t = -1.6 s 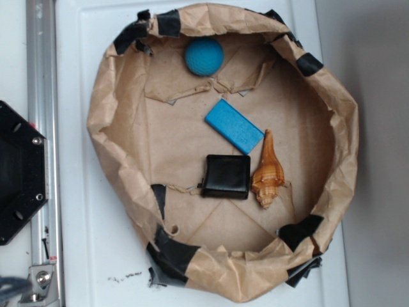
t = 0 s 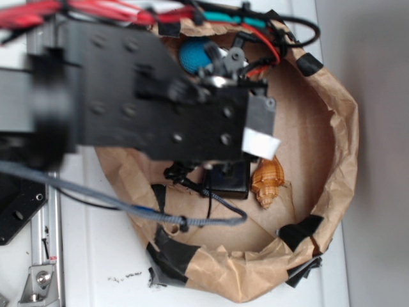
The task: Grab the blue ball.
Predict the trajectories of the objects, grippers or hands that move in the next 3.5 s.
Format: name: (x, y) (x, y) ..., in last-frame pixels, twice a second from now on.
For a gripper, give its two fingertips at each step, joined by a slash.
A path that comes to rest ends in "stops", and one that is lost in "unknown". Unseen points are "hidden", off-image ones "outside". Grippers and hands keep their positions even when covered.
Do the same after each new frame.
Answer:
robot's right gripper: (224, 83)/(196, 140) (218, 94)/(184, 143) (204, 64)/(167, 108) (198, 58)/(158, 96) (231, 50)/(193, 87) (219, 46)/(199, 69) (212, 68)/(200, 81) (227, 99)/(214, 114)

